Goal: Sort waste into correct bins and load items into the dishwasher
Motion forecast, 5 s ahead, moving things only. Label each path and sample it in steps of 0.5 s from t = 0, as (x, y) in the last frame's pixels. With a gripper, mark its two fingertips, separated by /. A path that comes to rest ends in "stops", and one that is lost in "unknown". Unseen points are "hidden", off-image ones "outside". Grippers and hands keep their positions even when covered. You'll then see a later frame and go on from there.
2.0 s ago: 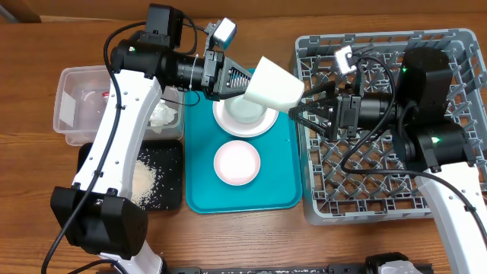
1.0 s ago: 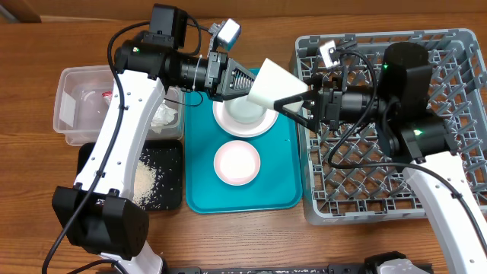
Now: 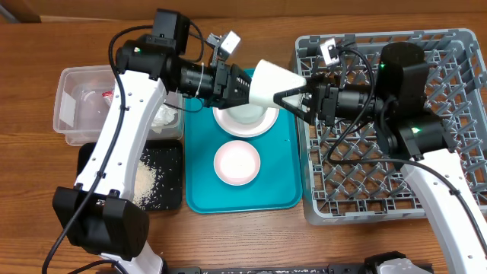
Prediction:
white cup: (277, 85) (278, 83) (298, 85) (330, 92) (334, 99) (332, 103) (331, 106) (331, 108) (330, 110) (324, 116) (325, 119)
robot's left gripper: (259, 97)/(264, 93) (250, 99)/(260, 95) (231, 105)/(247, 101) (223, 107)/(239, 104) (222, 107)/(239, 104) (222, 107)/(239, 104) (221, 108)/(239, 105) (221, 108)/(239, 105) (221, 108)/(239, 105) (222, 108)/(238, 105) (209, 94)/(225, 91)
robot's right gripper: (276, 98)/(283, 89) (276, 95)/(284, 87) (313, 85)/(335, 87) (332, 94)/(357, 99) (326, 105)/(349, 109) (325, 105)/(348, 109) (325, 106)/(347, 110) (324, 107)/(347, 111) (321, 111)/(345, 115) (318, 109)/(348, 114) (327, 85)/(360, 90)

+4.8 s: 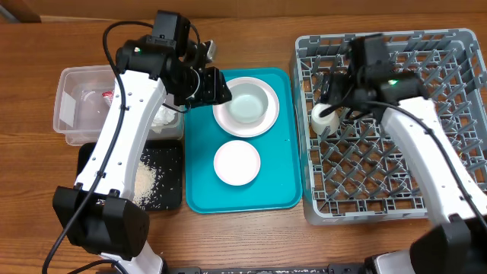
pale grey bowl: (247, 103) (247, 103) (248, 105) (249, 108) (251, 104) (260, 104) (279, 111) (291, 112) (299, 109) (300, 107) (302, 106)
robot's left gripper: (215, 99)/(230, 97) (212, 89)/(229, 87) (220, 109)/(235, 107) (228, 113)/(230, 113) (229, 115)/(229, 115) (235, 104)/(235, 104) (258, 112)/(258, 112) (273, 115)/(273, 115) (276, 104)/(277, 104) stops
robot's right gripper: (324, 91)/(355, 95) (328, 92)/(361, 97) (329, 96)/(362, 101) (329, 97)/(362, 102) (327, 97)/(362, 102) (308, 96)/(335, 100) (311, 97)/(322, 99) (321, 95)/(327, 95) (325, 102)/(332, 103) (326, 107)/(333, 108) (324, 110)/(330, 111)

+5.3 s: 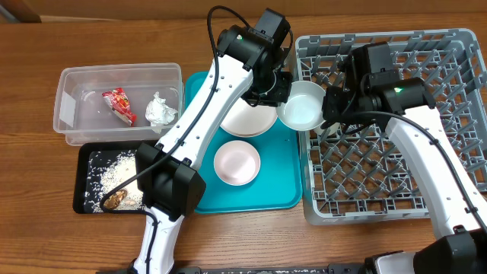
pale grey bowl: (303, 106) (303, 105) (304, 104) (317, 82) (372, 58) (427, 34) (446, 43) (433, 56) (420, 52) (415, 50) hidden
robot's left gripper: (280, 103)/(280, 103) (280, 103)/(280, 103) (280, 101)/(283, 101) (281, 85)/(291, 84) (259, 75)/(296, 71) (250, 72)/(288, 70) stops
robot's right gripper: (324, 109)/(328, 110) (325, 104)/(327, 105) (327, 104)/(327, 104) (343, 86)/(343, 86) (396, 55)/(397, 55) (447, 41)/(447, 41) (460, 56)/(460, 56) (441, 61)/(441, 61) (430, 61)/(431, 61) (422, 64)/(423, 64) (404, 75)/(425, 68)

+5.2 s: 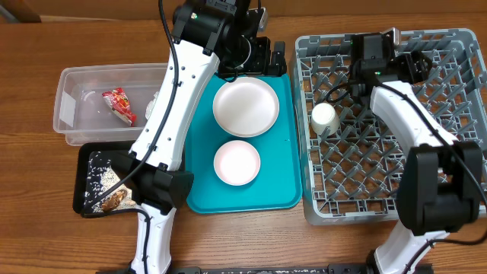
robot's left gripper: (247, 71)/(286, 69) (247, 71)/(286, 69) (247, 71)/(286, 69) (247, 71)/(286, 69) (247, 71)/(286, 69) (247, 71)/(286, 69) (247, 71)/(286, 69) (247, 71)/(286, 69) (247, 71)/(286, 69) (231, 94)/(271, 94) (212, 129)/(254, 134)
robot's right gripper: (403, 75)/(432, 66) (410, 71)/(445, 61) (380, 66)/(381, 66) (361, 67)/(362, 67) (384, 84)/(384, 84) (381, 61)/(381, 61) (374, 73)/(374, 73) (376, 85)/(376, 85) (374, 88)/(387, 90) (362, 103)/(388, 108) (361, 105)/(389, 110)

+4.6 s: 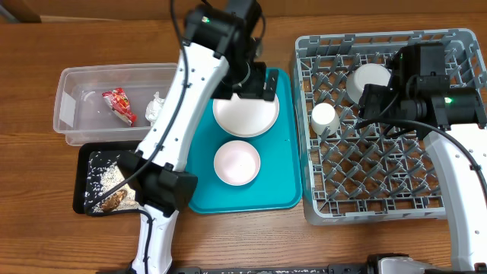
small pink bowl: (237, 163) (237, 163) (237, 163) (237, 163) (237, 163) (237, 163) (236, 164) (240, 163) (263, 138) (271, 133) (269, 135)
robot's left gripper: (234, 100)/(274, 102) (200, 138)/(243, 142) (191, 170)/(228, 172) (208, 170)/(221, 170) (212, 162)/(221, 162) (211, 165)/(218, 165) (212, 169)/(215, 169) (213, 166)/(213, 166) (241, 135)/(241, 135) (247, 133)/(247, 133) (247, 135)/(247, 135)
robot's right gripper: (361, 104)/(388, 109) (360, 106)/(389, 110) (360, 105)/(389, 110) (360, 105)/(389, 111) (359, 105)/(389, 111) (359, 105)/(389, 111) (359, 105)/(389, 111) (349, 108)/(382, 113) (319, 113)/(338, 117) (297, 125)/(316, 124) (283, 134)/(294, 133)

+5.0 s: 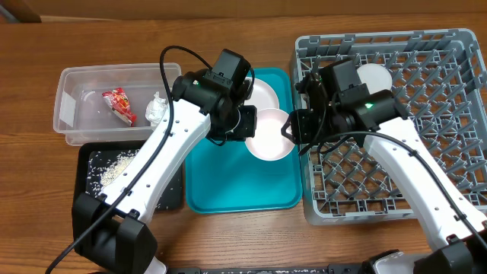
small pink bowl: (269, 135) (270, 135) (269, 134) (269, 134) (275, 133) (294, 122) hidden (455, 100) (458, 105) (431, 116) (411, 118)
robot's left gripper: (247, 135)/(247, 135) (246, 135)/(247, 135) (244, 134)/(244, 134) (244, 133)/(244, 133) (248, 132)/(253, 132) (243, 127)/(261, 126) (235, 124)/(262, 124) (231, 124)/(268, 124) stops
robot's right gripper: (283, 134)/(294, 133) (287, 132)/(292, 131) (287, 131)/(293, 131) (290, 133)/(295, 133) (295, 134)/(296, 134) (321, 122)/(321, 122) (405, 99)/(405, 99) (469, 104)/(469, 104) (473, 109)/(473, 109) (451, 117)/(452, 117) (430, 112)/(430, 112)

